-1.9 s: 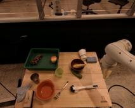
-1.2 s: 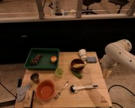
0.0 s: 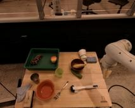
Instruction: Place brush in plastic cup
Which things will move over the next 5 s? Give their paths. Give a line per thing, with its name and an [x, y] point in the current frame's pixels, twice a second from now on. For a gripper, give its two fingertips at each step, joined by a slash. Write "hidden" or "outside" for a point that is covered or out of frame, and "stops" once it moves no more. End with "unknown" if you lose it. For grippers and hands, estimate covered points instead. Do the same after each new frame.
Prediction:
robot's right gripper: [107, 78]/[103, 62] [107, 78]/[103, 62] [107, 78]/[103, 62] [107, 78]/[103, 62] [107, 78]/[103, 62] [107, 78]/[103, 63] [107, 83]/[102, 67] [105, 88]/[100, 71] [102, 90]/[97, 74] [100, 92]/[95, 76] [98, 94]/[93, 77]

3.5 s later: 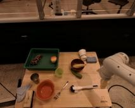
robot's right gripper: [105, 88]/[100, 71] [102, 90]/[97, 74] [100, 92]/[95, 76] [98, 94]/[93, 77] [97, 95]/[93, 79] [96, 96]/[92, 80] [95, 96]/[91, 81] [94, 96]/[91, 81] [94, 97]/[91, 82] [95, 97]/[91, 82] [95, 97]/[92, 84]

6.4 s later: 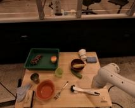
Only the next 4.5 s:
white dish brush with black bristles: [85, 91] [85, 91] [85, 91] [85, 91] [85, 91] [85, 91] [85, 90] [85, 89] [86, 86] [87, 83]
robot's right gripper: [95, 91]/[93, 84] [94, 96]/[91, 80] [91, 97]/[89, 82] [89, 98]/[88, 83] [87, 96]/[86, 86] [86, 92]/[86, 90] [86, 91]/[86, 90] [86, 91]/[86, 90] [88, 87]/[88, 86] [88, 83]/[88, 82]

